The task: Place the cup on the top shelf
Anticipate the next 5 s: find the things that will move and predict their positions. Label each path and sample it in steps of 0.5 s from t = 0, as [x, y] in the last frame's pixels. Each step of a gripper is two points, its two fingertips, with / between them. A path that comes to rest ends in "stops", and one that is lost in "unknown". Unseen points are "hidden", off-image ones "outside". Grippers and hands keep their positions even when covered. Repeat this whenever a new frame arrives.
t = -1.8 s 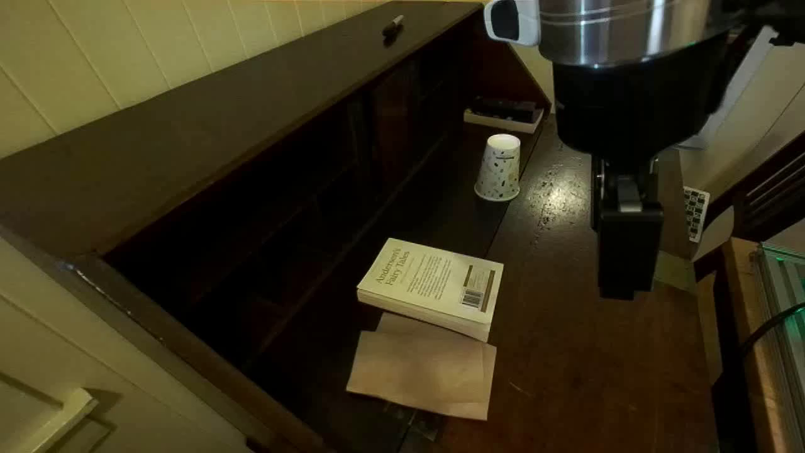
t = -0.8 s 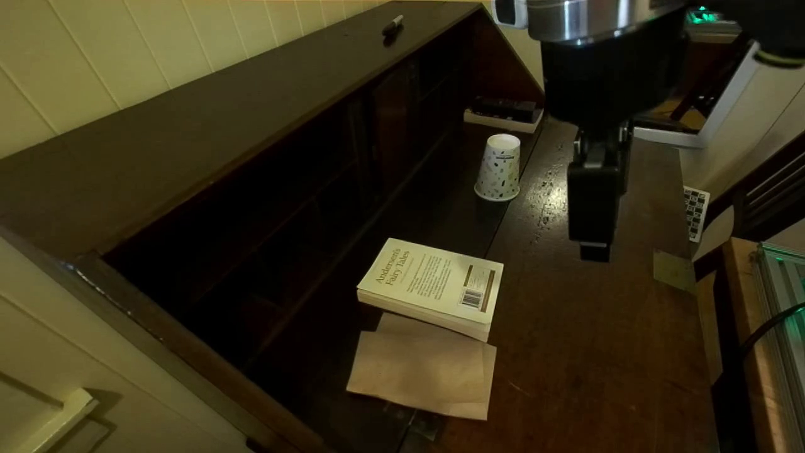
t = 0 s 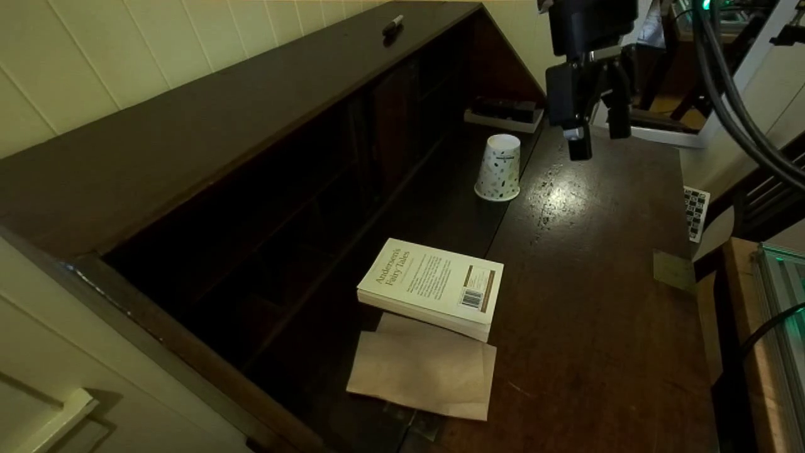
gripper: [619, 139]/[583, 159] [596, 109]/[554, 120] [570, 108]/[529, 120] [569, 111]/[527, 123] [552, 110]/[510, 119] [548, 110]/[507, 115] [536, 113]/[497, 117] [524, 122]/[486, 128] [518, 131]/[481, 137] [517, 134]/[480, 140] [520, 138]/[483, 144]

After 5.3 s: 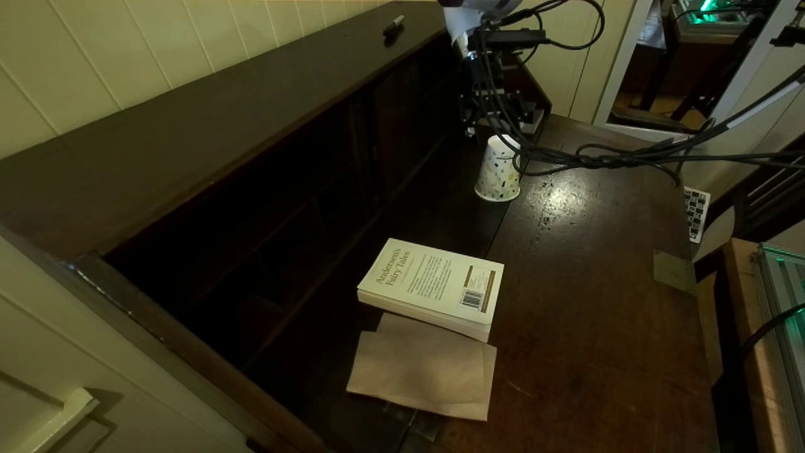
white speckled paper cup: [499, 169] [499, 169] [499, 169] [499, 169] [499, 169] [497, 170] [496, 169] [495, 167] [495, 156] [499, 136] [496, 113]
gripper: [519, 143]/[481, 148] [516, 146]/[477, 150] [523, 143]/[483, 149] [523, 142]/[482, 148] [516, 143]/[476, 148] [513, 144]/[476, 149] [512, 146]/[485, 152] [509, 145]/[484, 151] [507, 131]/[482, 140] [516, 107]/[490, 116] [514, 83]/[487, 92]

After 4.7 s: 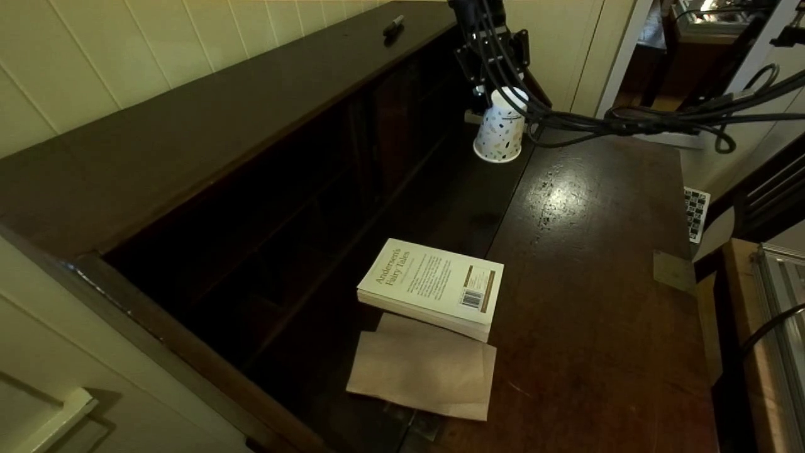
white speckled paper cup: [502, 126] [491, 102] [487, 86] [484, 72] [463, 55] [439, 36] [434, 34] [435, 39] [439, 38] [436, 31] [421, 21]
gripper: [518, 98]/[491, 107] [512, 72]/[485, 82] [523, 65]/[496, 75] [516, 52]/[490, 59] [488, 28]/[462, 32] [465, 11]/[439, 14] outside/[431, 2] [461, 8]/[435, 12] [470, 10]/[444, 13] outside outside

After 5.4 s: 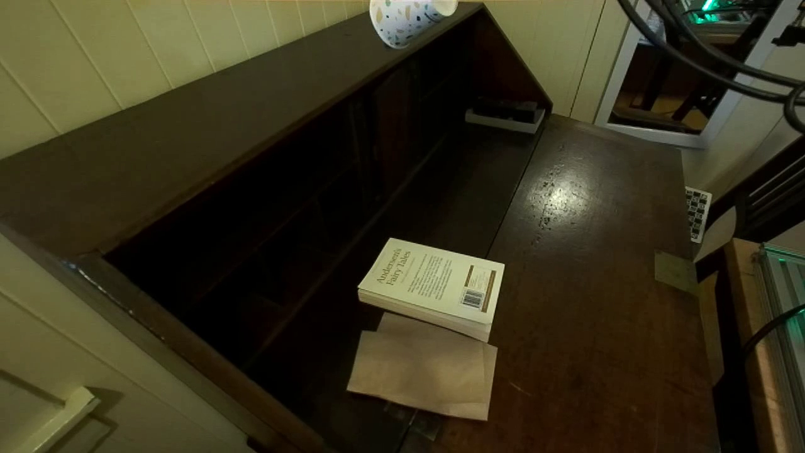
white speckled paper cup: [409, 14] [408, 22] [406, 26] [403, 24] [401, 24] [404, 28] [408, 31] [409, 34] [406, 26] [403, 18] [402, 14]
gripper: outside [443, 6]/[420, 3] outside outside [435, 4]/outside [440, 27]/[419, 21] [442, 29]/[421, 22] [443, 38]/[421, 32] [440, 30]/[418, 24] [434, 7]/[412, 3] [432, 16]/[409, 15]

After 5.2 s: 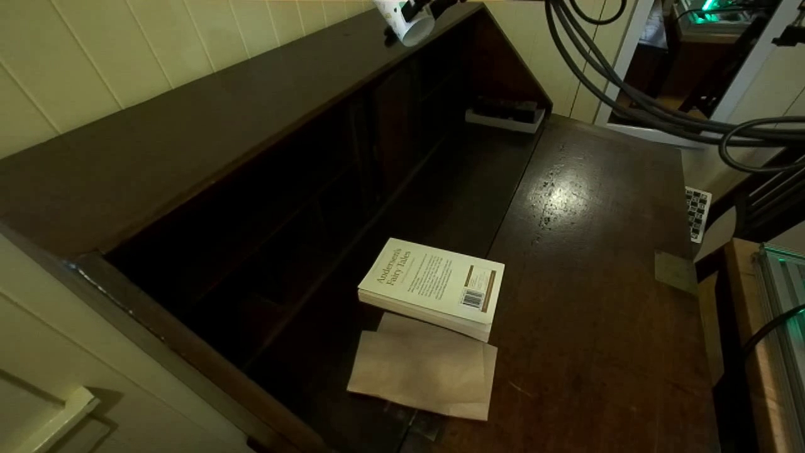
gripper: [430, 14]/[407, 14] [422, 12]/[398, 14] [420, 22]/[397, 24] [420, 24]/[397, 26] [420, 46]/[398, 50] [416, 42]/[393, 45] [415, 44]/[393, 46] [439, 37]/[416, 37] [469, 52]/[447, 53] [501, 40]/[464, 41] [534, 35]/[495, 38]

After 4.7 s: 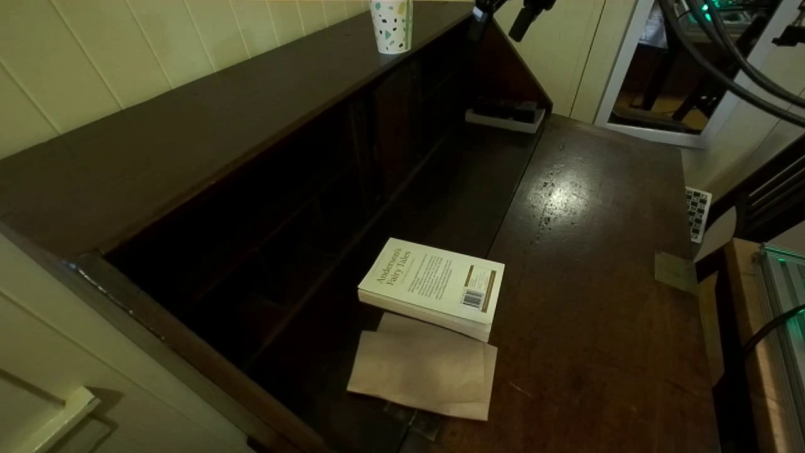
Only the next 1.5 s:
gripper: [512, 38]/[474, 39] [544, 35]/[506, 40] [575, 30]/[538, 37] [589, 21]/[557, 34]

